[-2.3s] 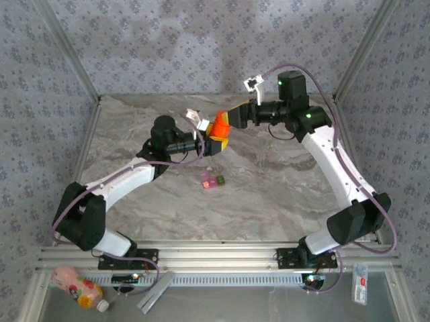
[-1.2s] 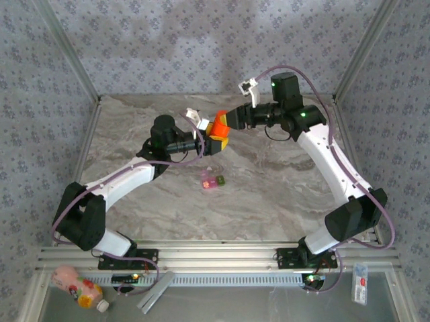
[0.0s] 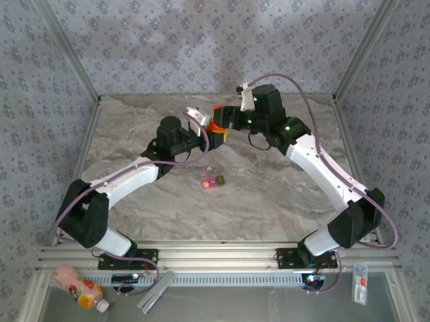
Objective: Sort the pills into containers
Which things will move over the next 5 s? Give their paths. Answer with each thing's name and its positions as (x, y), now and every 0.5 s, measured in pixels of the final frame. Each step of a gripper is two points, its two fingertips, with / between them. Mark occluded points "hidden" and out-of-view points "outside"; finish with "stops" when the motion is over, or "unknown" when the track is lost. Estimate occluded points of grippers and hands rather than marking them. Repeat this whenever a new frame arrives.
robot's left gripper: (219, 125)/(226, 132) (220, 125)/(226, 133) (226, 130)/(229, 139) (226, 132)/(229, 140) (225, 131)/(229, 140) (222, 129)/(228, 136) (221, 127)/(229, 133) (222, 127)/(227, 135) (227, 131)/(230, 140) stops
robot's right gripper: (214, 115)/(229, 115) (240, 105)/(253, 101) (226, 117)/(237, 111) (224, 119)/(234, 114) (224, 118)/(231, 115) (221, 114)/(229, 114) (217, 113)/(231, 116) (241, 102)/(254, 102) (228, 114)/(240, 109) (227, 118)/(237, 113) (226, 119)/(233, 115)

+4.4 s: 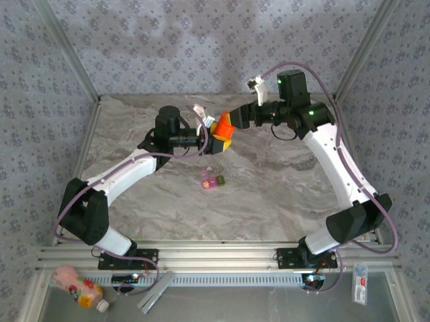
robot's right gripper: (227, 117)/(238, 113) (225, 119)/(234, 115) (224, 117)/(232, 114) (221, 115)/(230, 116) (219, 115)/(231, 116) (232, 106)/(247, 109) (235, 109)/(248, 106) (226, 118)/(238, 114) (226, 117)/(236, 114) (226, 118)/(233, 115) (222, 117)/(230, 117)

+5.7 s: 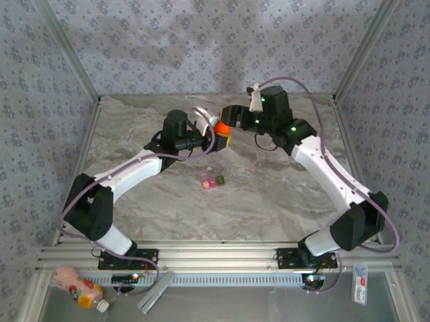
robot's right gripper: (222, 114)/(237, 117) (239, 109)/(252, 104) (227, 120)/(238, 114) (225, 121)/(235, 116) (226, 118)/(234, 114) (225, 117)/(233, 115) (219, 114)/(230, 116) (233, 106)/(248, 108) (236, 115)/(248, 109) (226, 121)/(237, 115) (226, 121)/(233, 117)

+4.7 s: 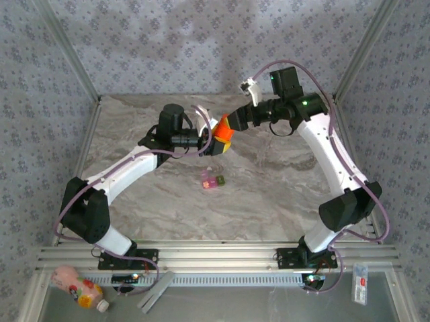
robot's left gripper: (227, 134)/(230, 143) (225, 135)/(229, 143) (221, 133)/(227, 141) (222, 127)/(230, 135) (220, 128)/(226, 136) (224, 135)/(227, 143) (224, 135)/(228, 144) (221, 134)/(226, 142) (218, 132)/(226, 139) (226, 131)/(232, 140) (229, 133)/(232, 143)
robot's right gripper: (226, 122)/(236, 116) (225, 122)/(232, 119) (220, 118)/(229, 118) (222, 112)/(236, 115) (240, 106)/(252, 104) (226, 118)/(238, 112) (223, 123)/(232, 118) (220, 120)/(228, 118) (218, 116)/(230, 119) (245, 99)/(259, 103) (235, 117)/(247, 112)

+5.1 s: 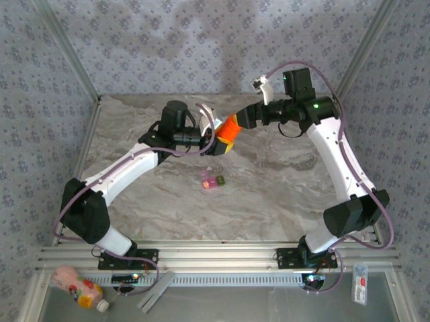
robot's left gripper: (229, 134)/(232, 144) (229, 136)/(232, 145) (229, 136)/(232, 145) (227, 136)/(232, 145) (223, 132)/(230, 140) (224, 128)/(231, 137) (226, 137)/(230, 146) (226, 138)/(230, 147) (226, 138)/(230, 147) (219, 139)/(226, 146) (221, 128)/(229, 135)
robot's right gripper: (234, 119)/(245, 113) (232, 121)/(243, 115) (230, 125)/(239, 121) (228, 124)/(235, 122) (224, 119)/(234, 121) (241, 109)/(253, 110) (232, 120)/(243, 116) (228, 124)/(238, 120) (227, 127)/(234, 123) (220, 125)/(228, 126) (225, 115)/(238, 118)

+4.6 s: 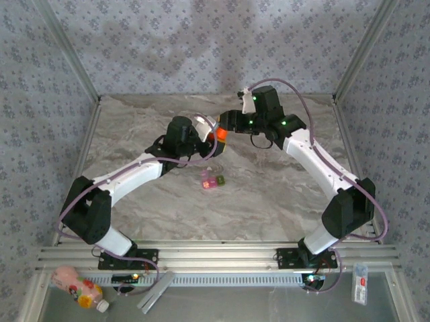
orange pill bottle: (220, 132) (223, 132) (226, 131) (226, 131) (226, 131) (226, 131) (224, 131) (223, 127) (228, 127) (229, 129) (229, 130)
robot's left gripper: (218, 135)/(226, 142) (221, 128)/(229, 135) (228, 132)/(232, 141) (228, 135)/(232, 144) (228, 135)/(232, 144) (228, 135)/(232, 144) (224, 136)/(230, 144) (219, 129)/(228, 136) (227, 129)/(234, 138) (232, 133)/(236, 143) (231, 134)/(236, 143)
robot's right gripper: (219, 122)/(228, 123) (236, 109)/(248, 111) (231, 119)/(242, 113) (227, 126)/(236, 120) (228, 126)/(236, 120) (231, 125)/(236, 121) (228, 125)/(235, 124) (224, 121)/(232, 123) (244, 108)/(256, 107) (229, 122)/(239, 117) (229, 124)/(235, 121)

